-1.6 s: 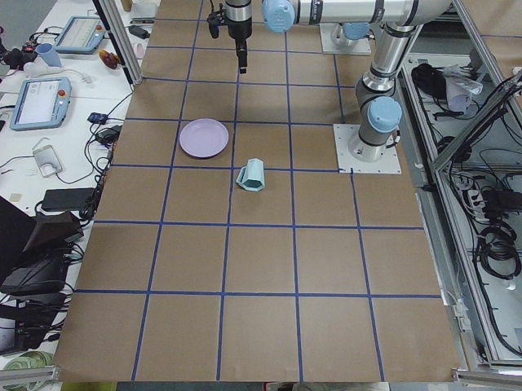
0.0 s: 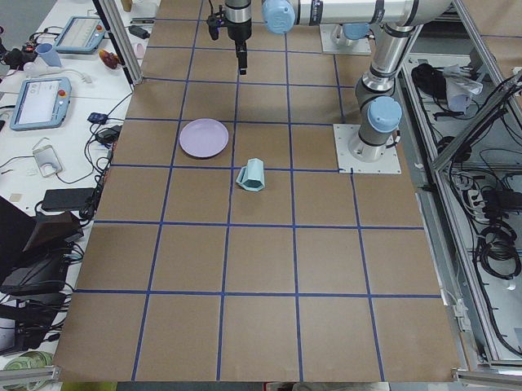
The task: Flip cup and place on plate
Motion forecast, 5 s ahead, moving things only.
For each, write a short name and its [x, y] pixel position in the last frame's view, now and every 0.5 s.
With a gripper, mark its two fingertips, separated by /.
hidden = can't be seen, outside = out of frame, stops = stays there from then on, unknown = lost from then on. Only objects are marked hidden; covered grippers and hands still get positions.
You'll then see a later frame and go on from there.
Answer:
robot's left gripper: [243, 75]/[241, 59] [241, 78]/[238, 61] [237, 91]/[232, 73] [234, 109]/[229, 88] [238, 140]/[235, 117] [244, 168]/[242, 143] [249, 187]/[248, 162] [254, 190]/[253, 166] [255, 190]/[254, 167] [256, 187]/[254, 164] [254, 183]/[252, 161]

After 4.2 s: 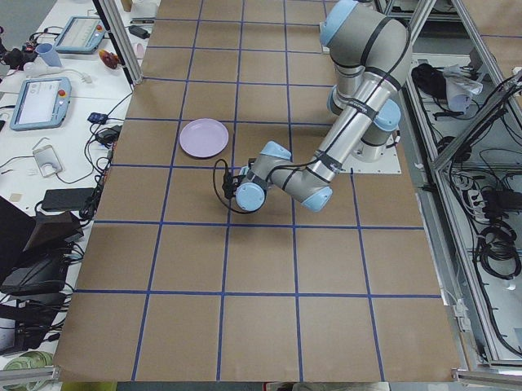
mint green faceted cup: [251, 175] [251, 175] [251, 175] hidden hidden hidden [231, 167] [213, 147] [201, 131] [197, 122] [199, 125]
robot's left gripper: [256, 188]/[254, 166] [255, 185]/[253, 163] [254, 181]/[252, 159] [253, 174]/[252, 163] [249, 171]/[248, 168] [243, 171]/[242, 169] [232, 158]/[232, 155] [216, 139]/[216, 137] [204, 121]/[204, 119] [202, 116]/[203, 114] [205, 120]/[206, 118]

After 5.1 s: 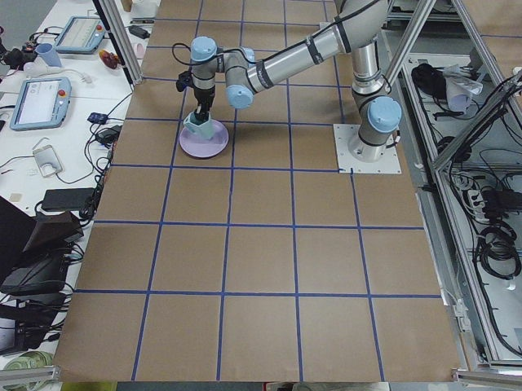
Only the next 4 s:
robot's left gripper: [205, 121]/[206, 119] [207, 124]/[208, 123] [207, 126]/[209, 123] [204, 124]/[212, 109] [209, 109]/[214, 93] [218, 97]/[221, 80] [228, 88]/[229, 71] [237, 79]/[238, 62] [239, 81]/[239, 64]

